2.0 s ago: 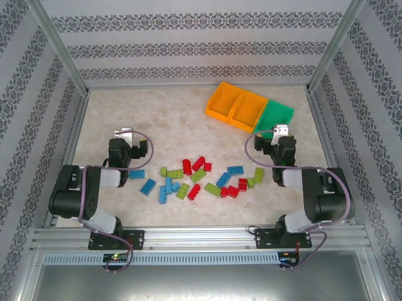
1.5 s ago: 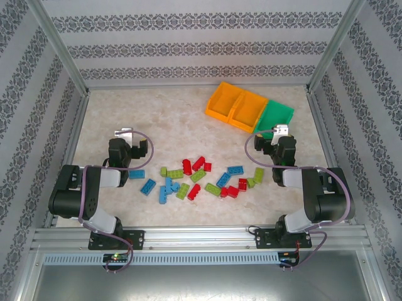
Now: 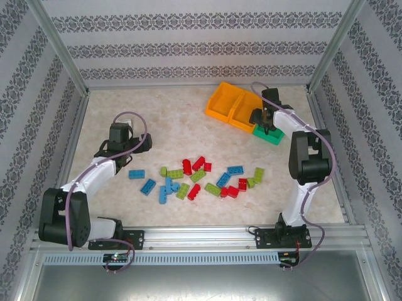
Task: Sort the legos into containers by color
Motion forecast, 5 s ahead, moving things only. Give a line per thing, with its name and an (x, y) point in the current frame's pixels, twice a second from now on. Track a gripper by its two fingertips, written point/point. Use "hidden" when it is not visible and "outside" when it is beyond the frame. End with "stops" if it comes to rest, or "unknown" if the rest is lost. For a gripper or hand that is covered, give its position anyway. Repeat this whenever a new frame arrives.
joined orange and green bins: (249, 112) (236, 115) (208, 125) (208, 125) (208, 125) (210, 126) (212, 126) (214, 127) (214, 127) (214, 127) (200, 127)
robot's left gripper: (125, 142)/(147, 139) (124, 144)/(145, 140) (123, 151)/(145, 146) (123, 178)/(144, 171) (126, 181)/(147, 175) (130, 179)/(147, 175) (131, 178)/(149, 175) (131, 177)/(149, 174) (136, 175)/(148, 173) (135, 172)/(147, 170) (139, 159)/(151, 157)
robot's right gripper: (255, 120)/(267, 125) (246, 126)/(250, 126) (220, 133)/(225, 133) (216, 133)/(228, 133) (219, 131)/(232, 132) (225, 132)/(237, 134) (226, 132)/(238, 134) (226, 132)/(238, 134) (226, 132)/(239, 133) (223, 132)/(234, 133) (210, 136)/(218, 136)

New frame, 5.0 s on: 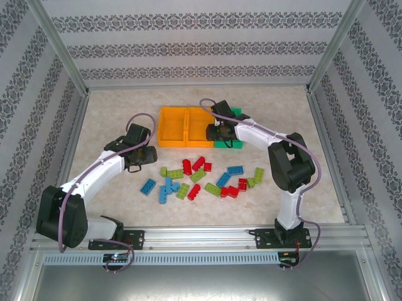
blue lego brick: (236, 170) (236, 170) (236, 170) (236, 170) (236, 170) hidden hidden hidden hidden (224, 138) (224, 138)
robot's left gripper: (139, 158)/(152, 156) (160, 145)/(172, 144) (210, 128)/(221, 130) (215, 127)/(230, 130) (209, 123)/(230, 125) (191, 121)/(212, 122) (179, 127)/(200, 128) (174, 132)/(195, 133) (165, 144)/(187, 146) (165, 151)/(186, 153) (183, 155)/(199, 165)
robot's right gripper: (210, 136)/(218, 136) (202, 137)/(216, 137) (243, 131)/(258, 137) (239, 146)/(254, 150) (225, 166)/(242, 167) (226, 170)/(243, 170) (229, 171)/(242, 171) (233, 165)/(238, 165) (225, 130)/(230, 130) (220, 125)/(230, 126) (223, 127)/(236, 128)

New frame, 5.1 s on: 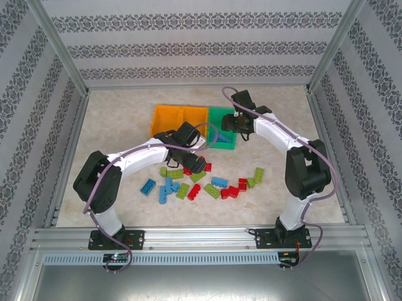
long red lego brick: (199, 163) hidden hidden hidden hidden (198, 134) (195, 134) (195, 134) (195, 134) (200, 136) (206, 139)
robot's left gripper: (186, 156)/(200, 167) (193, 159)/(202, 167) (195, 163)/(200, 167) (195, 155)/(198, 158) (191, 125)/(194, 126) (187, 127)/(200, 129) (175, 120)/(196, 122) (159, 134)/(180, 133) (168, 136)/(184, 135) (177, 139)/(183, 139) (185, 145)/(191, 145)
robot's right gripper: (227, 126)/(239, 128) (241, 130)/(255, 134) (247, 133)/(260, 137) (248, 139)/(261, 143) (236, 143)/(250, 146) (215, 155)/(229, 158) (200, 162)/(213, 164) (203, 166)/(212, 168) (208, 160)/(214, 161) (208, 147)/(214, 148) (203, 132)/(209, 134)

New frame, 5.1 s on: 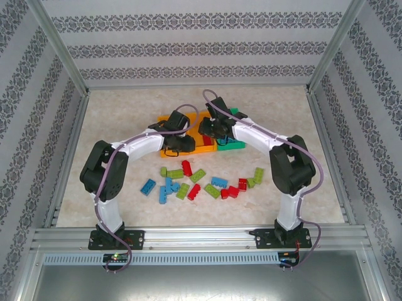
robot's left gripper: (185, 148)/(192, 148) (167, 154)/(188, 153) (154, 170)/(172, 170) (159, 172)/(169, 172) (163, 170)/(168, 170) (162, 171)/(167, 171) (161, 170)/(166, 170) (170, 146)/(175, 146) (169, 138)/(176, 137) (161, 135)/(182, 133) (151, 144)/(172, 141)
robot's right gripper: (203, 130)/(208, 132) (197, 127)/(209, 130) (197, 126)/(210, 129) (204, 127)/(217, 130) (210, 132)/(224, 136) (212, 132)/(226, 136) (212, 133)/(226, 136) (216, 140)/(230, 143) (200, 155)/(214, 155) (183, 169)/(196, 167) (182, 171)/(193, 168)

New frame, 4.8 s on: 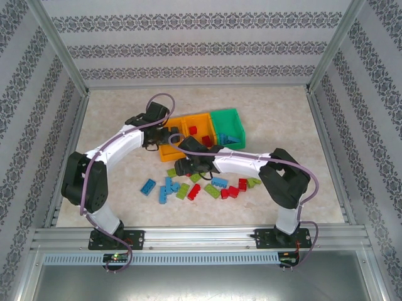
long red lego brick: (187, 168) hidden hidden hidden hidden (191, 167) hidden hidden hidden hidden (192, 160)
robot's left gripper: (153, 141)/(174, 138) (150, 145)/(171, 142) (149, 146)/(170, 142) (148, 147)/(170, 144) (148, 148)/(170, 144) (146, 147)/(167, 143) (145, 148)/(167, 144) (145, 150)/(166, 146) (143, 150)/(164, 146) stops
robot's right gripper: (180, 170)/(192, 167) (185, 170)/(192, 168) (194, 167)/(201, 165) (193, 169)/(204, 166) (195, 168)/(204, 165) (199, 159)/(203, 158) (190, 166)/(203, 161) (186, 173)/(196, 162) (187, 174)/(195, 162) (191, 172)/(196, 164) (192, 167)/(196, 162)

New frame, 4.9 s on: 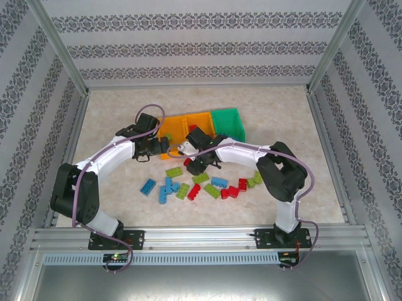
blue lego brick: (148, 187) (148, 187) (148, 187) (148, 187) (148, 187) (148, 187) (149, 187) hidden hidden hidden (228, 132)
long red lego brick: (190, 164) (199, 142) hidden (195, 137) (195, 137) (195, 137) (195, 137) (195, 137) (195, 137) (195, 137) (190, 138)
robot's left gripper: (142, 152)/(164, 148) (140, 153)/(162, 149) (139, 158)/(161, 155) (134, 174)/(155, 171) (135, 189)/(155, 187) (135, 189)/(155, 188) (145, 188)/(153, 188) (146, 174)/(153, 173) (196, 137)/(202, 137) (226, 125)/(231, 125) (222, 125)/(240, 124)
robot's right gripper: (192, 170)/(196, 165) (198, 149)/(203, 145) (198, 134)/(205, 133) (195, 132)/(207, 133) (193, 129)/(206, 130) (196, 130)/(208, 131) (204, 127)/(217, 129) (232, 131)/(246, 136) (251, 143)/(266, 150) (246, 154)/(261, 159) (236, 160)/(251, 161)

